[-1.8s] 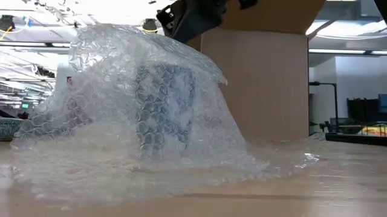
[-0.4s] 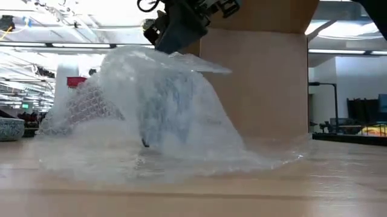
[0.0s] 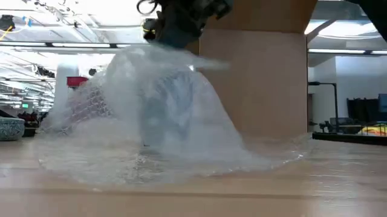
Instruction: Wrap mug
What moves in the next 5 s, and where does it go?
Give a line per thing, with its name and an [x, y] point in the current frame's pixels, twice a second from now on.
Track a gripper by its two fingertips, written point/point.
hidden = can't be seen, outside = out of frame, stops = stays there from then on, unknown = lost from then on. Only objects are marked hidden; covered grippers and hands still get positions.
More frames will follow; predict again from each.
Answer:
clear bubble wrap sheet: [152, 125] [149, 116] [152, 112] [146, 108] [146, 113] [145, 118] [145, 118] [145, 118] [145, 118] [143, 119] [141, 120]
right gripper: [161, 59]/[156, 55] [172, 81]/[168, 77] [177, 75]/[172, 71] [163, 47]/[158, 43] [167, 66]/[163, 63] [171, 86]/[167, 82] [171, 86]/[167, 82] [171, 86]/[167, 83] [171, 87]/[167, 83] [169, 78]/[165, 75] [167, 70]/[163, 66]

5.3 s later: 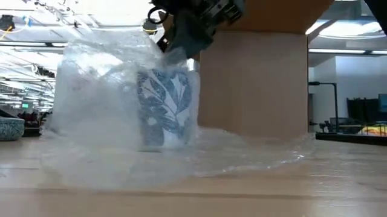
clear bubble wrap sheet: [140, 121] [130, 122] [129, 121] [129, 118] [137, 118] [139, 117] stops
left gripper: outside outside outside outside outside outside outside outside [157, 16]/[172, 8] [156, 19]/[170, 11] [154, 24]/[168, 16]
right gripper: [166, 65]/[161, 61] [164, 76]/[160, 73] [165, 83]/[161, 79] [150, 58]/[147, 55] [162, 80]/[158, 77] [167, 70]/[163, 66] [169, 49]/[165, 45] [171, 36]/[166, 33] outside outside outside

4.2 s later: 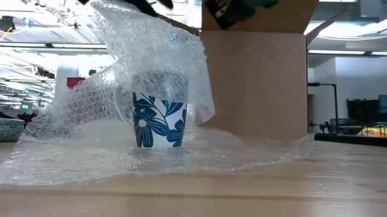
blue and white floral mug: [157, 108] [158, 108] [159, 108] [160, 108] [159, 108] [158, 108] [161, 106] [166, 104] [162, 104] [156, 106] [150, 107]
clear bubble wrap sheet: [140, 113] [141, 114] [141, 116] [141, 118] [135, 125] [135, 126] [131, 121] [126, 115] [126, 118] [125, 125] [126, 128]
left gripper: [157, 16]/[172, 8] [155, 21]/[170, 13] [153, 26]/[167, 18] [151, 31]/[165, 23] [140, 24]/[153, 12] [114, 30]/[128, 20] [109, 43]/[123, 32] [111, 56]/[125, 45] [109, 61]/[122, 52] [107, 60]/[119, 51] [102, 62]/[115, 51]
right gripper: outside outside outside [166, 31]/[162, 27] [160, 68]/[156, 63] [163, 64]/[159, 60] [173, 68]/[169, 64] [184, 77]/[179, 73] [183, 65]/[179, 61] [176, 75]/[172, 70] [164, 77]/[161, 73]

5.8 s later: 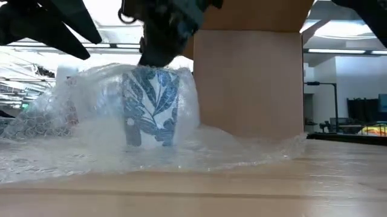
blue and white floral mug: [148, 107] [151, 107] [149, 107] [153, 106] [158, 105] [162, 105] [160, 104] [153, 106] [151, 106] stops
clear bubble wrap sheet: [128, 130] [127, 130] [127, 130] [127, 129] [127, 129] [127, 128] [128, 131] [127, 131] [133, 131] [137, 131] [138, 130]
right gripper: [141, 74]/[138, 69] [157, 89]/[153, 84] [153, 49]/[149, 46] [161, 63]/[157, 60] [169, 77]/[164, 73] [177, 90]/[172, 86] [183, 80]/[175, 74] [171, 51]/[166, 46] [171, 76]/[164, 66] [163, 80]/[157, 69] [145, 61]/[142, 57]

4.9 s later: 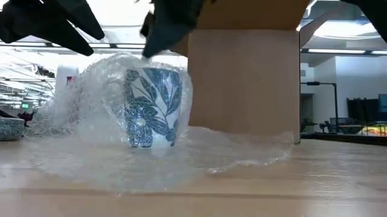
blue and white floral mug: [150, 107] [150, 107] [154, 108] [154, 108] [157, 107] [161, 107] [180, 107] [164, 105] [168, 106] [171, 106] [174, 106]
clear bubble wrap sheet: [139, 130] [139, 128] [149, 125] [149, 125] [152, 126] [158, 127] [184, 127] [180, 122] [184, 120] [187, 120] [190, 121]
left gripper: [91, 54]/[103, 38] [93, 53]/[105, 36] [94, 52]/[105, 35] [94, 52]/[105, 34] [80, 54]/[89, 34] [55, 58]/[62, 36] [62, 47]/[68, 23] [64, 46]/[69, 22] [65, 46]/[71, 22] [69, 45]/[74, 22] [73, 45]/[79, 22]
right gripper: [147, 58]/[144, 53] [142, 67]/[138, 63] [152, 55]/[149, 52] [159, 77]/[155, 72] [166, 84]/[162, 80] [171, 90]/[167, 86] [203, 84]/[192, 78] [187, 48]/[182, 43] [184, 58]/[179, 54] [185, 70]/[180, 66] [190, 83]/[183, 78]

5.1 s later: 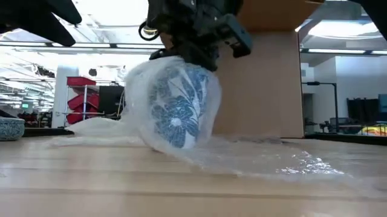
clear bubble wrap sheet: [190, 122] [189, 120] [189, 120] [189, 120] [189, 120] [189, 120] [189, 120] [191, 119] [194, 115] [193, 103] [183, 94]
left gripper: [74, 45]/[80, 22] [73, 45]/[79, 22] [74, 44]/[80, 21] [74, 44]/[81, 20] [75, 43]/[81, 20] [75, 43]/[82, 19] [77, 43]/[84, 19] [86, 46]/[95, 23] [99, 49]/[110, 29] [122, 49]/[134, 35] [137, 53]/[148, 42]
right gripper: [190, 86]/[184, 80] [182, 64]/[177, 60] [220, 50]/[199, 53] [275, 39]/[238, 50] [310, 68]/[276, 77] [329, 107]/[303, 111] [313, 145]/[292, 145] [300, 151]/[284, 150] [294, 136]/[288, 135] [293, 87]/[288, 84] [262, 70]/[257, 66]

